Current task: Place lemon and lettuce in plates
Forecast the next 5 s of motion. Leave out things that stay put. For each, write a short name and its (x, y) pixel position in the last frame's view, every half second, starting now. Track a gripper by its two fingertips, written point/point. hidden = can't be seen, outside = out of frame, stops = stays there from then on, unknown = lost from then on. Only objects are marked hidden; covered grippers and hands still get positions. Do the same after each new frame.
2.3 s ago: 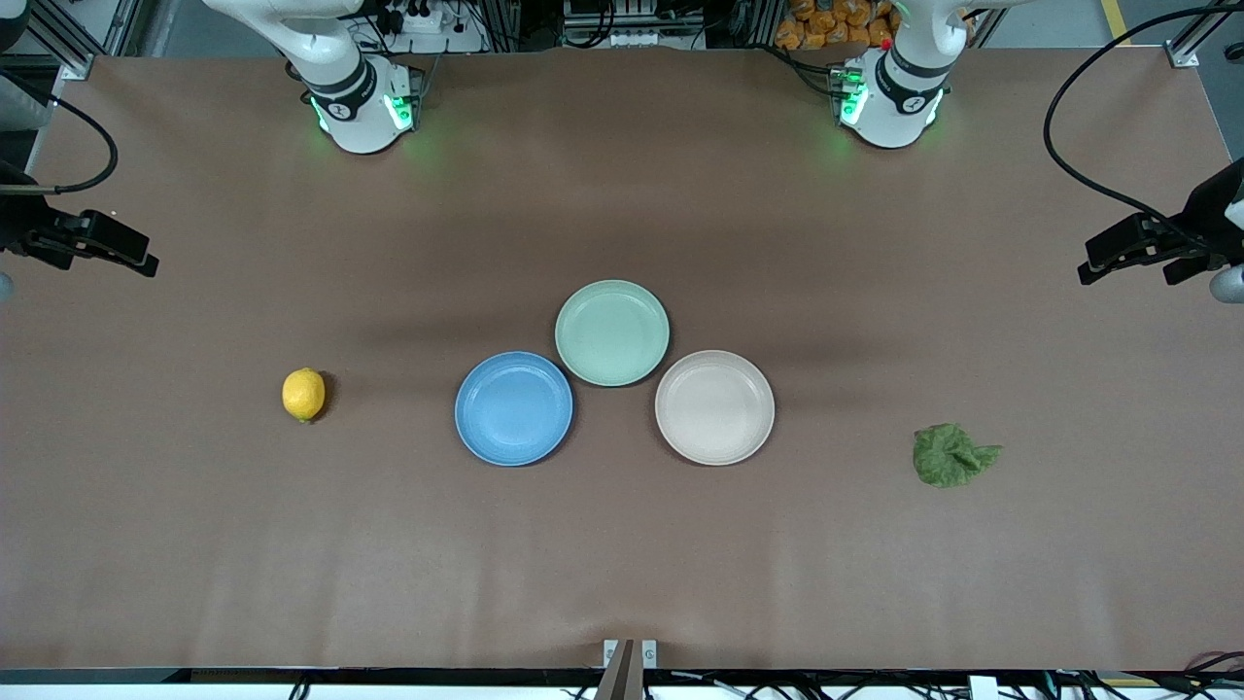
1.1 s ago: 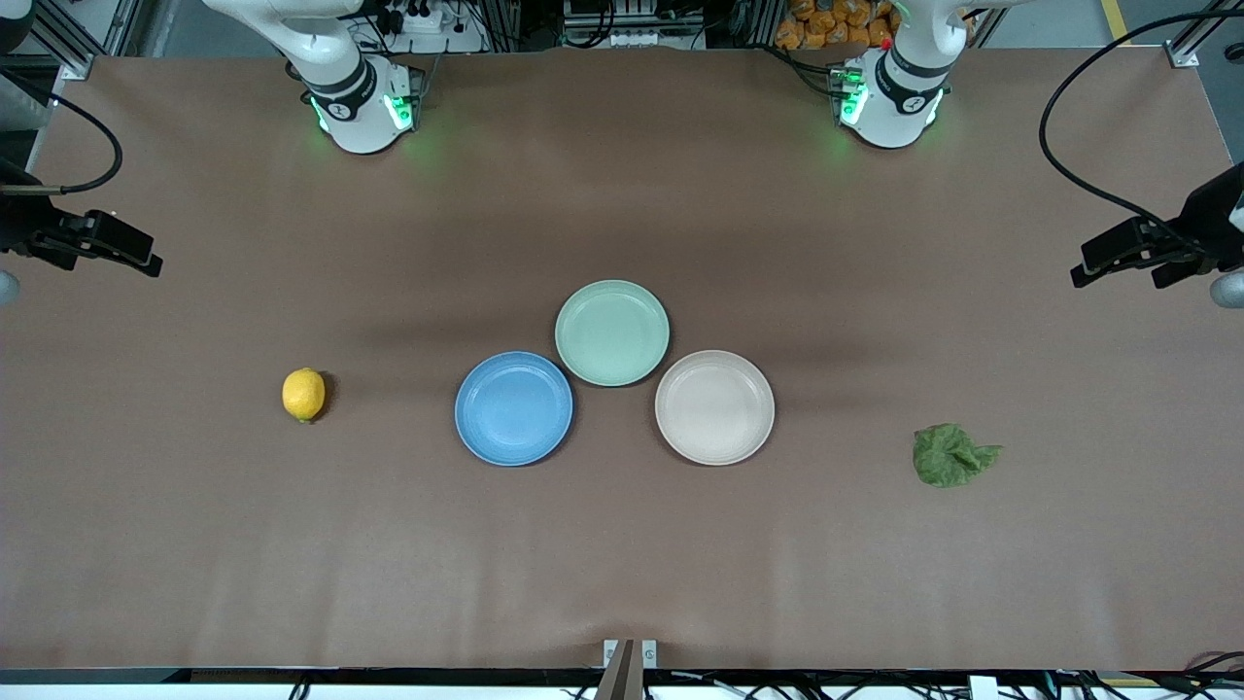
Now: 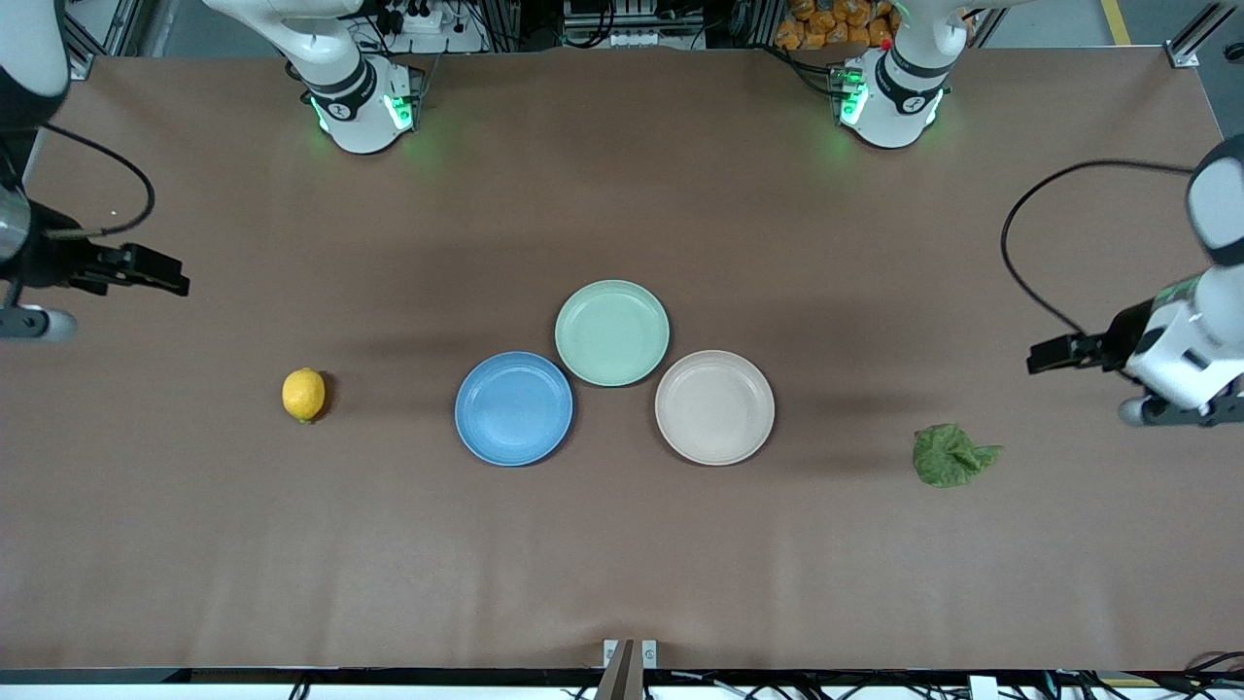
yellow lemon: (303, 395) (303, 395) (303, 395) (303, 395) (303, 395) (303, 395) (304, 395) (308, 395) (314, 394) (333, 397) (382, 404)
green lettuce leaf: (952, 455) (952, 455) (952, 455) (952, 455) (952, 455) (950, 456) (947, 458) (951, 461) (948, 455) (913, 442) (848, 424)
robot's left gripper: (1033, 367)/(1100, 364) (991, 430)/(1051, 427) (971, 449)/(1025, 442) (920, 452)/(973, 448) (926, 454)/(979, 449) (935, 458)/(987, 452) (930, 462)/(966, 458) (945, 465)/(948, 465) (942, 462)/(944, 462) (900, 447)/(902, 446) (839, 433)/(841, 432)
robot's right gripper: (111, 287)/(184, 287) (148, 315)/(215, 316) (192, 352)/(253, 353) (226, 380)/(282, 381) (255, 391)/(307, 391) (269, 392)/(320, 391) (288, 396)/(337, 395) (298, 397)/(333, 395) (301, 397)/(333, 395) (315, 399)/(348, 397) (365, 406)/(399, 407)

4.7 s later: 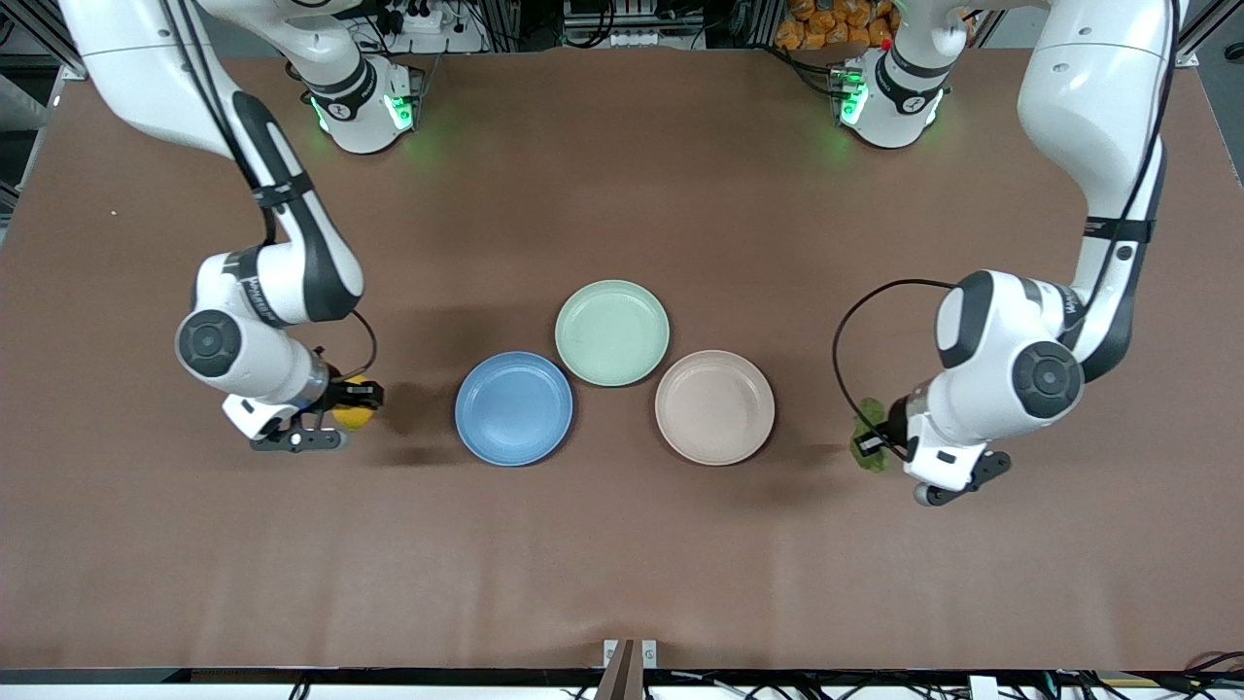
yellow lemon: (352, 402) (411, 405) (465, 414) (497, 410) stops
green lettuce leaf: (881, 436) (814, 413) (744, 399) (720, 400) (709, 402) stops
robot's left gripper: (867, 441)/(869, 440) (800, 418)/(801, 417) (729, 400)/(731, 399) (718, 408)/(735, 395) (743, 436)/(785, 405) (804, 441)/(851, 416) (869, 422)/(925, 407) (899, 376)/(956, 367) (934, 349)/(996, 344) (973, 357)/(1042, 354) (1017, 315)/(1092, 311)
robot's right gripper: (339, 405)/(374, 404) (397, 406)/(431, 407) (455, 416)/(488, 419) (485, 411)/(517, 415) (491, 409)/(524, 411) (486, 411)/(523, 412) (478, 411)/(528, 417) (437, 408)/(491, 416) (337, 390)/(396, 393) (255, 367)/(316, 370) (222, 344)/(286, 349)

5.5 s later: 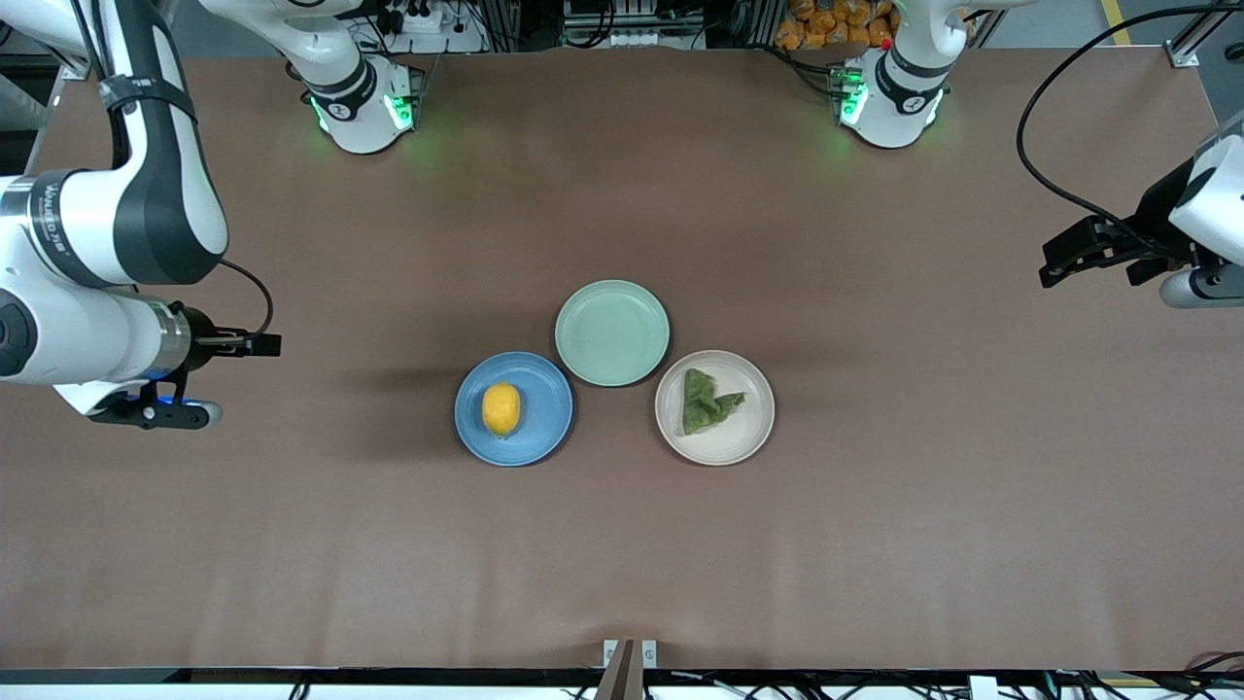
robot's right gripper: (205, 338)/(272, 344) (176, 322)/(244, 330) (118, 299)/(190, 311) (41, 274)/(121, 289) outside/(76, 280) (29, 294)/(103, 311) (18, 289)/(93, 307) (18, 268)/(95, 285) (44, 260)/(120, 278) (63, 252)/(137, 271) (76, 250)/(148, 267)

